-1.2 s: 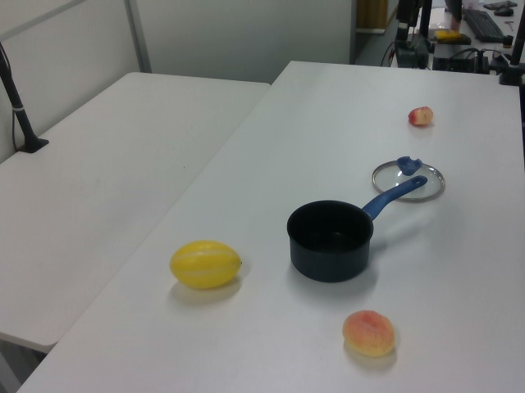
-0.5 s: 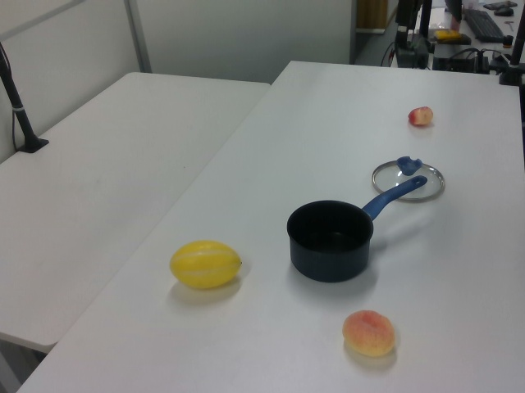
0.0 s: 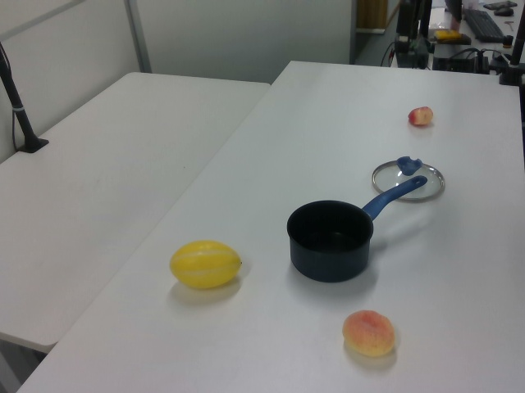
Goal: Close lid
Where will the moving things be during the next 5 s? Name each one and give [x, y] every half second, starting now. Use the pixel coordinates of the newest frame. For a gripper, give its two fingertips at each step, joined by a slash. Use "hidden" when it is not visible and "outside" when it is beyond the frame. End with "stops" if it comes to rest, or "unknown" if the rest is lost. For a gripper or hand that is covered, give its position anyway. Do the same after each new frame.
glass lid with blue knob: [409, 179] [409, 179] [409, 179] [409, 179] [409, 179] [409, 179] [408, 177] [400, 156] [385, 143] [368, 148] [352, 194]
gripper: [412, 39]/[404, 53] [406, 70]/[397, 85] [410, 103]/[402, 121] [412, 136]/[406, 155] [414, 153]/[409, 173] [415, 159]/[410, 175] [414, 160]/[410, 174] [407, 139]/[402, 153] [388, 108]/[381, 119] [378, 127]/[368, 140] [361, 175]/[351, 191]

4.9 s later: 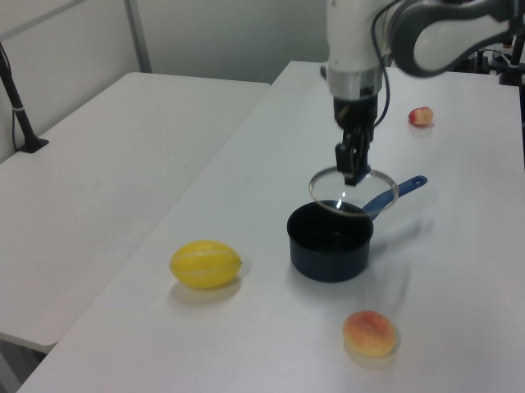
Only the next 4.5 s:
glass lid with blue knob: [354, 191] [342, 212] [337, 217] [333, 223] stops
gripper: [362, 167]/[352, 183] [350, 190]/[339, 207] [345, 195]/[334, 212] [342, 200]/[331, 217] [340, 203]/[329, 220] [339, 203]/[328, 220] [340, 194]/[324, 220] [346, 135]/[326, 158] [401, 62]/[381, 83] [436, 34]/[420, 52]

